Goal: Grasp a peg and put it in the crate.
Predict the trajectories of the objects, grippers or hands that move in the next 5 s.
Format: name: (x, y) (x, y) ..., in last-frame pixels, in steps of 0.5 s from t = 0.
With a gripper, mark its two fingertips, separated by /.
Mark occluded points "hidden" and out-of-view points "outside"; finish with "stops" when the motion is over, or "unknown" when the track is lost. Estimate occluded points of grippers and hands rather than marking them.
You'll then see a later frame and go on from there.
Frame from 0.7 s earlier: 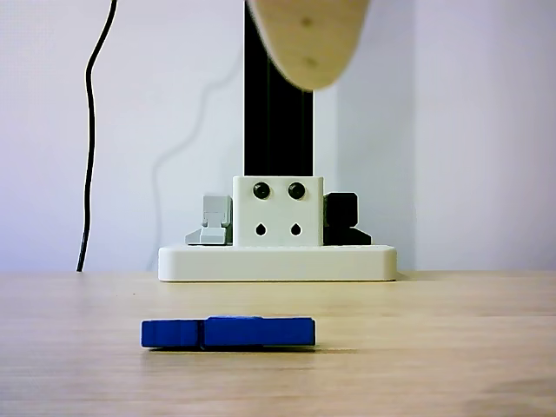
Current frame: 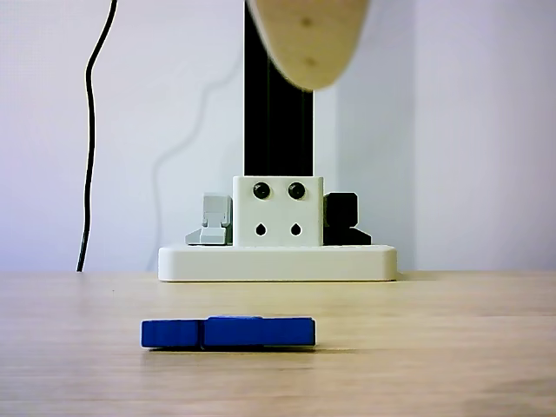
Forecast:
blue clothes peg: (228, 333) (275, 332) (308, 332) (319, 331) (330, 330) (337, 329) (336, 329) (343, 330) (359, 330) (363, 325) (357, 213)
white robot gripper: (313, 88)/(310, 70) (316, 124)/(313, 104) (317, 161)/(314, 137) (316, 201)/(312, 170) (315, 242)/(310, 202) (313, 284)/(309, 239) (312, 328)/(309, 282) (312, 354)/(308, 310) (311, 352)/(309, 322) (311, 348)/(309, 333) (315, 237)/(312, 225)

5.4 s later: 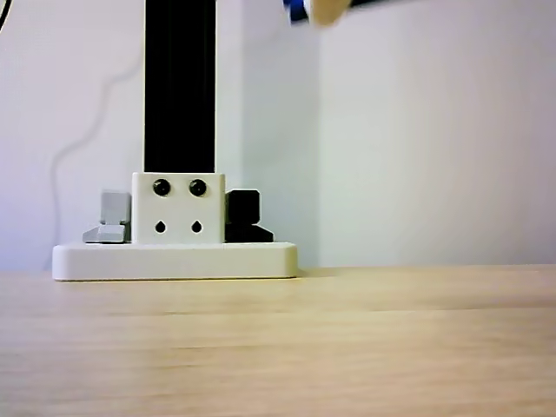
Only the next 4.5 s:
blue clothes peg: (347, 0) (333, 71) (331, 37) (331, 83) (331, 129) (320, 247) (481, 248) hidden hidden hidden
white robot gripper: (324, 23)/(320, 17) (349, 123)/(303, 109) (347, 85)/(305, 73) (347, 132)/(304, 119) (346, 179)/(302, 166) (346, 179)/(294, 166) outside outside outside (311, 67)/(308, 49)

